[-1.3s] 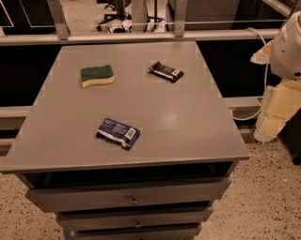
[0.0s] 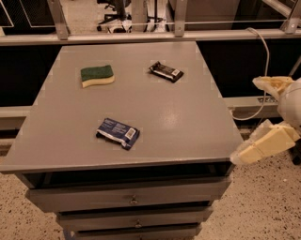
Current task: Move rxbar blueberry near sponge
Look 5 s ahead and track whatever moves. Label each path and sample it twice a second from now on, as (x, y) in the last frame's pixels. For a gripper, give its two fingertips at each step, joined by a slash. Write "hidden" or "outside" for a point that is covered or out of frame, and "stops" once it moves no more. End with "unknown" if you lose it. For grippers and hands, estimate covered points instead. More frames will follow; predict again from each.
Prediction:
robot gripper with yellow fingers: (232, 159)/(254, 81) (217, 160)/(241, 84) (201, 161)/(229, 88) (184, 163)/(214, 92) (166, 168)/(194, 99) (150, 170)/(178, 104) (139, 165)/(169, 103) (127, 161)/(159, 102) (118, 161)/(150, 103) (110, 161)/(143, 104) (107, 156)/(136, 108)

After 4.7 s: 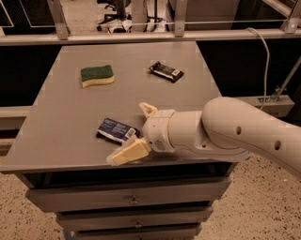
blue rxbar blueberry bar: (118, 134) (118, 133) (119, 130) (117, 122) (115, 107) (111, 94) (105, 91) stops
robot gripper with yellow fingers: (108, 161)/(140, 105) (109, 150)/(133, 111) (113, 134)/(124, 117) (112, 127)/(120, 113) (111, 111)/(117, 101) (107, 97)/(112, 90) (100, 93)/(105, 86) (97, 94)/(102, 86) (95, 97)/(103, 85) (94, 105)/(120, 69) (93, 107)/(122, 67)

